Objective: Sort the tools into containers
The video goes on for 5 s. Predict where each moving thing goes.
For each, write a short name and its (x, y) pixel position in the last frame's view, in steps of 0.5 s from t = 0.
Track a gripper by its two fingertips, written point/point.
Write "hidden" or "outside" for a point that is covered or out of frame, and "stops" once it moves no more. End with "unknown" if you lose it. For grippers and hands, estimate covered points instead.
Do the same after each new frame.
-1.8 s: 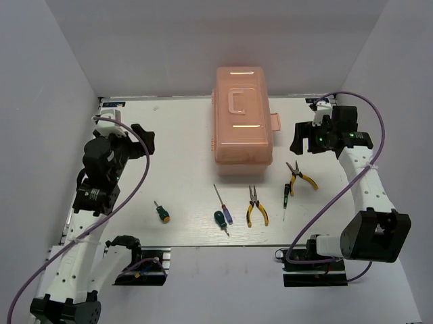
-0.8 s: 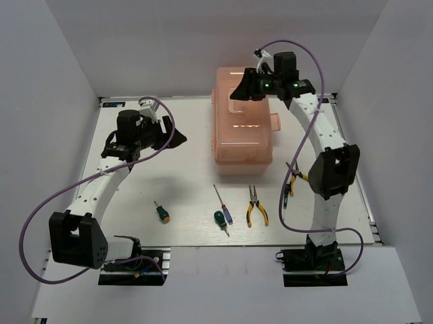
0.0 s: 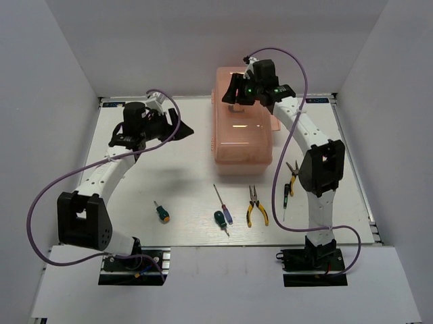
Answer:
pink plastic toolbox: (243, 122) (241, 122) (238, 123) (236, 124) (236, 124) (236, 124) (236, 124) (236, 124) (236, 124) (236, 123) (233, 120)
robot's left gripper: (182, 132)/(193, 131) (187, 122)/(198, 123) (192, 115)/(202, 116) (204, 109)/(213, 111) (217, 108)/(226, 110) (221, 107)/(230, 108) (226, 107)/(236, 107) (223, 104)/(230, 103) (226, 103)/(229, 102) (228, 100)/(231, 99) (223, 98)/(226, 96)
robot's right gripper: (223, 100)/(233, 101) (222, 101)/(233, 103) (217, 103)/(226, 105) (216, 104)/(224, 106) (216, 103)/(224, 106) (218, 102)/(225, 105) (220, 97)/(229, 102) (251, 89)/(261, 91) (273, 112)/(283, 115) (266, 126)/(270, 128) (272, 124)/(273, 125)

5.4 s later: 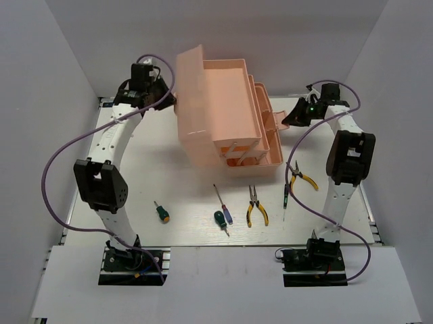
pink plastic toolbox: (229, 117) (230, 126) stops
yellow-handled pliers: (300, 178) (300, 178) (300, 178) (300, 178) (302, 163) (304, 136) (281, 135) (265, 145) (263, 148) (263, 148) hidden
yellow-handled pliers: (256, 207) (256, 207) (256, 207) (256, 207) (256, 207) (256, 207) (256, 207) (257, 208) (263, 201) (273, 183) (271, 149)
thin black-green screwdriver: (286, 200) (286, 200) (286, 200) (282, 200) (276, 201) stops
robot's left gripper: (174, 101)/(176, 101) (150, 117)/(159, 112) (165, 143)/(165, 143) (182, 175)/(193, 177) (228, 194)/(239, 201) (247, 199)/(257, 207) (246, 203)/(256, 211) (254, 207)/(256, 209) (253, 207)/(255, 209) (270, 178)/(272, 180) (268, 131)/(271, 133)
robot's right gripper: (285, 122)/(285, 123) (289, 121)/(297, 126) (305, 147)/(311, 146) (304, 184)/(316, 176) (309, 183)/(309, 183) (317, 137)/(318, 137) (283, 138)/(284, 138) (276, 138)/(285, 131) (291, 140)/(303, 135) (302, 158)/(311, 157) (295, 180)/(302, 178)

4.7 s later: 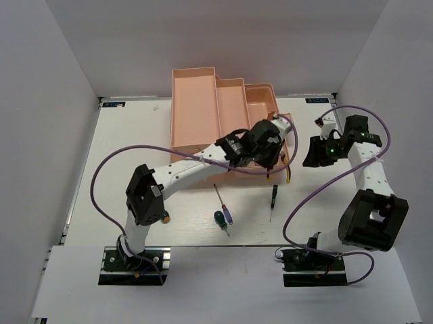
yellow-handled pliers: (279, 161) (266, 141) (262, 141) stops
thin black-green screwdriver: (273, 202) (274, 202) (274, 202) (278, 201) (272, 186) (255, 162) (232, 138) hidden hidden hidden hidden
blue-handled screwdriver: (223, 205) (223, 205) (223, 205) (223, 205) (223, 205) (223, 205) (223, 205) (223, 205) (230, 211) (252, 156) (243, 134)
stubby green screwdriver: (221, 222) (221, 222) (221, 222) (221, 222) (221, 222) (221, 222) (221, 222) (221, 222) (198, 225) (178, 229) (175, 231)
robot's left gripper: (273, 158)/(276, 160) (262, 126)/(272, 130) (251, 129)/(264, 134) (207, 178)/(222, 183) (179, 208)/(196, 208) (198, 200)/(215, 201) (214, 196)/(230, 197) (217, 202)/(227, 203) (230, 208)/(230, 208) (257, 160)/(257, 160) (244, 111)/(244, 111)
robot's right gripper: (303, 164)/(309, 163) (287, 191)/(295, 188) (273, 201)/(282, 198) (276, 194)/(279, 194) (268, 194)/(269, 193) (249, 130)/(250, 129) (228, 105)/(233, 105) (244, 106)/(252, 106) (257, 116)/(265, 117) (275, 136)/(285, 135) (281, 158)/(292, 155)

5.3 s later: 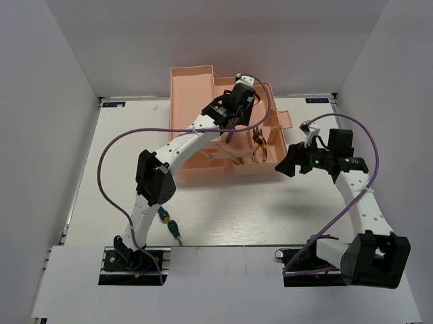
stubby green screwdriver: (175, 232) (175, 232) (175, 232) (175, 232) (184, 227) (200, 208) (195, 143) (189, 106) hidden (197, 111) (197, 111)
robot's left gripper: (229, 113)/(243, 116) (178, 134)/(178, 134) (145, 206)/(161, 199) (137, 203)/(153, 194) (129, 194)/(143, 184) (134, 207)/(147, 195) (156, 211)/(173, 201) (158, 209)/(176, 200) (158, 216)/(174, 209) (160, 208)/(169, 204) (160, 142)/(169, 138)
robot's right gripper: (276, 167)/(289, 161) (246, 193)/(246, 193) (193, 228)/(199, 210) (172, 233)/(184, 218) (171, 225)/(176, 221) (196, 206)/(201, 200) (185, 141)/(189, 132) (184, 108)/(194, 96) (203, 110)/(216, 98) (232, 122)/(236, 120) (250, 139)/(250, 139)

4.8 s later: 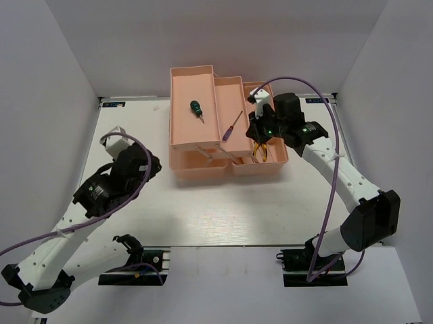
pink plastic toolbox: (227, 124) (227, 124) (227, 124) (227, 124) (227, 124) (228, 124) (228, 123) (227, 121) (226, 121) (227, 120) (235, 117)
blue-handled screwdriver: (231, 127) (231, 127) (231, 127) (231, 127) (231, 127) (232, 127) (238, 126) (248, 126) (252, 126) hidden hidden
stubby green screwdriver: (197, 111) (197, 111) (196, 111) (196, 111) (196, 111) (197, 111) (204, 110) (218, 105) (222, 106) (227, 105) (236, 104)
stubby green screwdriver with orange cap: hidden hidden (184, 117) (184, 117) (184, 117) (185, 117) (191, 117) (205, 112) (209, 113) (215, 113) (224, 112)
robot's left gripper: (148, 164)/(157, 158) (181, 115)/(190, 111) (178, 103)/(196, 98) (132, 147)/(144, 139) (147, 204)/(158, 195) (165, 201)/(175, 191) (177, 204)/(181, 194) (185, 178)/(186, 176) (187, 159)/(188, 152) (187, 147)/(188, 141) (189, 116)/(191, 111)
robot's right gripper: (247, 134)/(247, 134) (251, 152)/(256, 148) (240, 168)/(242, 154) (206, 188)/(200, 172) (194, 181)/(190, 166) (189, 171)/(189, 171) (194, 169)/(194, 169) (198, 164)/(198, 164) (199, 175)/(197, 155) (240, 147)/(240, 147) (309, 119)/(309, 119)

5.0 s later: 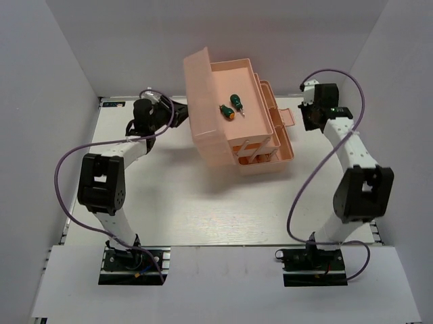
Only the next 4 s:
pink plastic toolbox: (236, 116) (245, 113) (251, 116) (254, 121) stops
stubby green screwdriver with orange cap: (225, 111) (235, 113) (237, 117) (237, 120) (237, 120) stops
robot's left gripper: (190, 113)/(193, 108) (211, 100)/(213, 95) (227, 99)/(228, 94) (216, 103)/(219, 99) (206, 140)/(213, 136) (217, 152)/(223, 150) (216, 159)/(222, 156) (213, 161)/(220, 158) (197, 155)/(211, 152)
robot's right gripper: (309, 125)/(309, 125) (286, 148)/(286, 148) (281, 146)/(281, 146) (284, 145)/(284, 145) (298, 107)/(298, 107) (279, 110)/(279, 110) (278, 110)/(278, 110) (281, 111)/(281, 111) (302, 121)/(322, 116)

